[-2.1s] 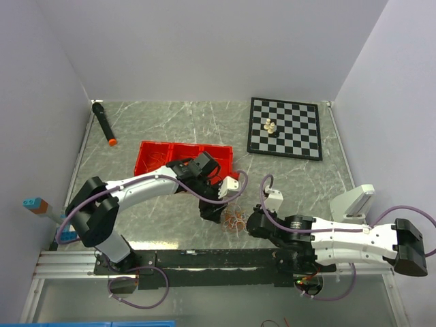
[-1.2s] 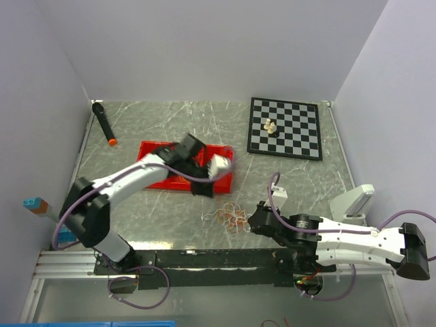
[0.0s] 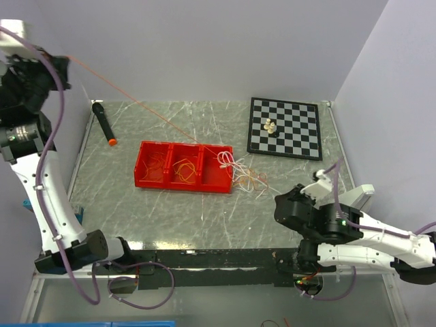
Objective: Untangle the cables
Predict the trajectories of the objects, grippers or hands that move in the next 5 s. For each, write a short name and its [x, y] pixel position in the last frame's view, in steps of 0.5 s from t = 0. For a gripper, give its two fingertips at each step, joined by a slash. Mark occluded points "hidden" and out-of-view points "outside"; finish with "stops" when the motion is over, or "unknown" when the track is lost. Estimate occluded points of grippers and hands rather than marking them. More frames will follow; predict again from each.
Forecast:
orange cable: [172, 125] [123, 116] [104, 122] [128, 110] [150, 150] [142, 135] [136, 130] [133, 128] [113, 121] [100, 118] [97, 118]
white cable: [247, 179] [239, 183] [230, 185] [226, 189] [228, 206] [222, 207] [221, 208] [221, 208] [222, 210] [197, 212] [187, 213]
white cable: [236, 170] [213, 176] [189, 177] [202, 181] [208, 197] [210, 198] [209, 198] [208, 198] [195, 195] [171, 194] [163, 195]
yellow cable: [251, 180] [218, 182] [192, 180] [203, 187] [207, 201] [208, 200] [207, 200] [207, 200] [198, 200] [171, 198] [161, 198]
robot's left gripper: [67, 57]/[67, 57] [7, 46]/[7, 46] outside [42, 34]/[42, 34] [102, 83]/[102, 83] [86, 69]/[86, 69] [71, 66]/[71, 66] [67, 65]/[67, 65] [32, 51]/[32, 51] [9, 38]/[9, 38] [19, 45]/[19, 45]
robot's right gripper: [277, 197]/[277, 197] [283, 201]/[283, 201] [289, 205]/[289, 205] [291, 208]/[291, 208] [243, 204]/[263, 200] [219, 211]/[234, 200] [218, 217]/[228, 208] [221, 214]/[224, 211] [251, 192]/[251, 192] [253, 194]/[259, 194] [187, 211]/[199, 199]

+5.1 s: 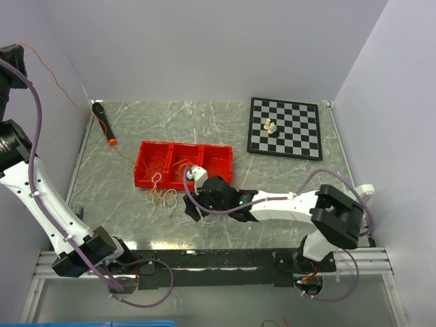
orange cable: [97, 119] [96, 118] [96, 121] [97, 121] [103, 120] [96, 134] [52, 154] [59, 139] [75, 132] [91, 127] [121, 128]
white cable: [187, 213] [185, 213] [183, 213] [189, 210] [215, 192] [224, 179] [255, 196] [258, 160] [238, 155] [215, 154] [217, 149]
white cable: [163, 195] [163, 194] [162, 195] [169, 194] [195, 183] [183, 161] [100, 194] [96, 193] [103, 194] [110, 195] [164, 203]
yellow cable: [161, 198] [159, 197] [159, 196] [167, 198] [196, 186] [187, 169] [107, 194] [103, 194] [108, 196] [113, 197] [165, 209]
robot's left gripper: [19, 45]/[19, 45] [19, 51]/[19, 51] [21, 54]/[21, 54] [21, 54]/[21, 54] [10, 53]/[10, 53] outside outside [6, 56]/[6, 56] [48, 52]/[48, 52] [54, 38]/[54, 38] [73, 43]/[73, 43]
robot's right gripper: [186, 211]/[197, 200] [175, 217]/[183, 205] [175, 212]/[178, 207] [190, 210]/[190, 210] [219, 183]/[219, 183] [264, 175]/[264, 175] [299, 175]/[299, 175] [276, 134]/[276, 134] [237, 111]/[237, 111] [224, 120]/[224, 120] [230, 109]/[230, 109]

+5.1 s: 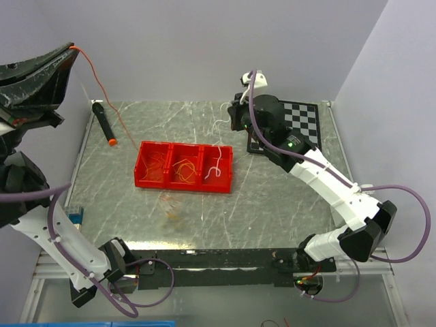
orange cable: [125, 128] [137, 150] [98, 123] [114, 123] [128, 144] [124, 140] [118, 134] [116, 133] [114, 132] [113, 132] [117, 131]
white cable: [217, 149] [217, 150] [214, 167] [212, 171] [212, 175] stops
white cable: [170, 204] [199, 249] [117, 191] [143, 186] [171, 231] [166, 221] [157, 209] [153, 207] [149, 205] [148, 204] [160, 207]
yellow cable: [171, 211] [202, 246] [116, 195] [142, 194] [170, 234] [163, 221] [152, 208] [148, 205] [145, 204] [144, 203] [156, 205]
robot's left gripper: [73, 43]/[73, 43] [68, 40]/[68, 40] [68, 42]/[68, 42] [69, 43]/[69, 43] [74, 46]/[74, 46] [71, 45]/[71, 45] [71, 55]/[71, 55] [64, 51]/[64, 51] [62, 53]/[62, 53] [60, 52]/[60, 52] [55, 49]/[55, 49]
robot's right gripper: [230, 108]/[230, 108] [229, 112]/[229, 112] [220, 158]/[220, 158] [212, 162]/[222, 160] [216, 152]/[228, 151] [208, 168]/[218, 165] [196, 214]/[207, 204] [168, 208]/[177, 195] [163, 217]/[169, 203] [157, 210]/[160, 203] [168, 212]/[168, 212]

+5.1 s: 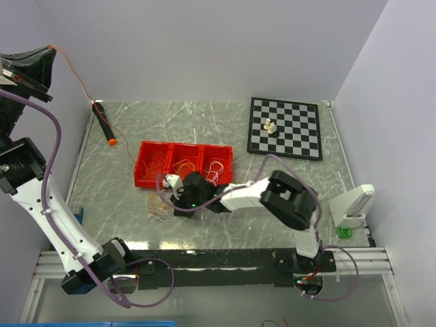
orange cable: [117, 131] [109, 111] [138, 113] [159, 115] [160, 118] [162, 113] [169, 117] [157, 123] [120, 127] [116, 107] [134, 88]
white cable: [161, 208] [199, 194] [235, 187] [268, 169] [269, 168] [284, 169] [301, 174] [325, 187] [367, 208] [332, 205] [299, 199]
yellow cable: [157, 205] [200, 194] [238, 185] [261, 164] [215, 162] [236, 158] [260, 169] [287, 198] [368, 242] [353, 236] [249, 197]
robot's left gripper: [52, 47]/[52, 47] outside [32, 39]/[32, 39] [51, 60]/[51, 60] [48, 61]/[48, 61] [38, 54]/[38, 54] [37, 58]/[37, 58] [38, 62]/[38, 62] [44, 62]/[44, 62] [78, 51]/[78, 51] [78, 0]/[78, 0]
robot's right gripper: [174, 213]/[174, 213] [213, 207]/[213, 207] [254, 195]/[254, 195] [295, 174]/[295, 174] [318, 176]/[318, 176] [330, 178]/[330, 178] [356, 181]/[356, 181] [388, 189]/[388, 189] [400, 194]/[400, 194] [344, 184]/[344, 184] [315, 179]/[315, 179]

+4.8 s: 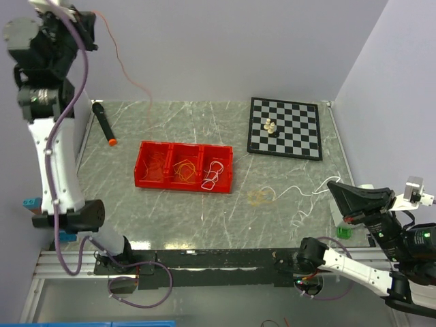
orange cable: [136, 86] [136, 92] [126, 95] [83, 99] [86, 79] [120, 72] [111, 83] [117, 90] [132, 115] [126, 99] [133, 97]
white cable: [305, 197] [286, 203] [266, 207] [256, 211] [253, 214] [258, 213] stops
yellow cable: [259, 197] [241, 198] stops
robot's left gripper: [93, 13]/[93, 13] outside outside outside outside outside outside outside outside outside outside
robot's right gripper: [326, 179]/[326, 179] [300, 181]/[300, 181] [265, 187]/[265, 187] [259, 193]/[259, 193] [264, 193]/[264, 193] [273, 193]/[273, 193] stops

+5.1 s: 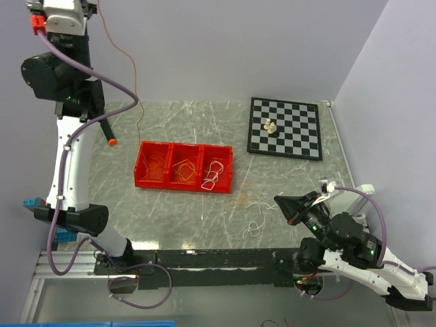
orange cable: [139, 101] [135, 106] [148, 122] [145, 111] [166, 113] [167, 121] [175, 120] [180, 122] [175, 129] [163, 143] [154, 155]
robot's left gripper: outside outside [121, 18]/[121, 18] [125, 8]/[125, 8] [155, 12]/[155, 12] [170, 34]/[170, 34] [182, 31]/[182, 31] [200, 25]/[200, 25] [159, 48]/[159, 48] [156, 81]/[156, 81] [146, 122]/[146, 122]

